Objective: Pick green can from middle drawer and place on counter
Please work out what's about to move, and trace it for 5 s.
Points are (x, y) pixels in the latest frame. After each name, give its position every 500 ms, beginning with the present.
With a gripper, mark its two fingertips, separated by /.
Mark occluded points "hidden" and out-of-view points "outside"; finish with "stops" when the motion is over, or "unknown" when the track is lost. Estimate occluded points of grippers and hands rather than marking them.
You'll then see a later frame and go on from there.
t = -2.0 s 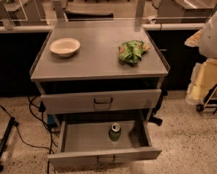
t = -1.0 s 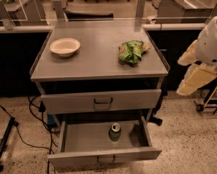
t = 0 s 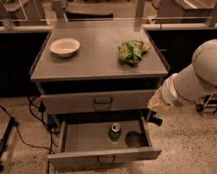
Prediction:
robot gripper: (148, 107)/(149, 104) (148, 109)/(149, 105) (149, 112)/(150, 109) (149, 117)/(149, 114) (144, 122)/(145, 119) (143, 128)/(143, 125) (143, 128)/(143, 126) (140, 130)/(141, 127) (135, 132)/(135, 129) (131, 132)/(131, 130) (127, 133)/(128, 130)

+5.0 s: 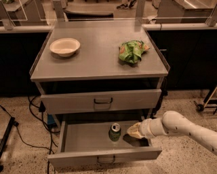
green can: (115, 132) (115, 132) (115, 132) (115, 132) (115, 132) (115, 132) (115, 132) (115, 131) (116, 131) (117, 129) (118, 123)
robot gripper: (127, 133)/(128, 130) (125, 133)/(125, 130) (123, 133)/(123, 130) (121, 144)/(127, 120) (119, 143)/(125, 120) (115, 140)/(120, 121) (111, 139)/(116, 121) (111, 135)/(115, 123) (112, 135)/(116, 122) (113, 133)/(116, 120) (113, 128)/(117, 114)

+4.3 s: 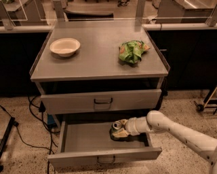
green can: (116, 130) (117, 125) (118, 119) (119, 114) (120, 110) (117, 91) (113, 75) (108, 61) (98, 49) (92, 49) (88, 52)
robot gripper: (113, 135)/(116, 122) (113, 129)/(117, 116) (113, 124)/(117, 109) (113, 119)/(117, 104) (115, 116)/(119, 99) (111, 98)/(115, 79) (106, 82)/(111, 62) (100, 68)/(107, 47) (91, 54)/(97, 36) (85, 54)/(91, 37) (81, 55)/(88, 40)

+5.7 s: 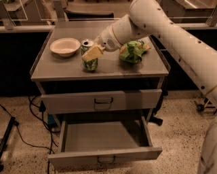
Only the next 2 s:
robot gripper: (82, 58)/(89, 43) (83, 59)/(89, 45) (83, 61)/(90, 46) (83, 62)/(90, 46) (83, 64)/(91, 46)

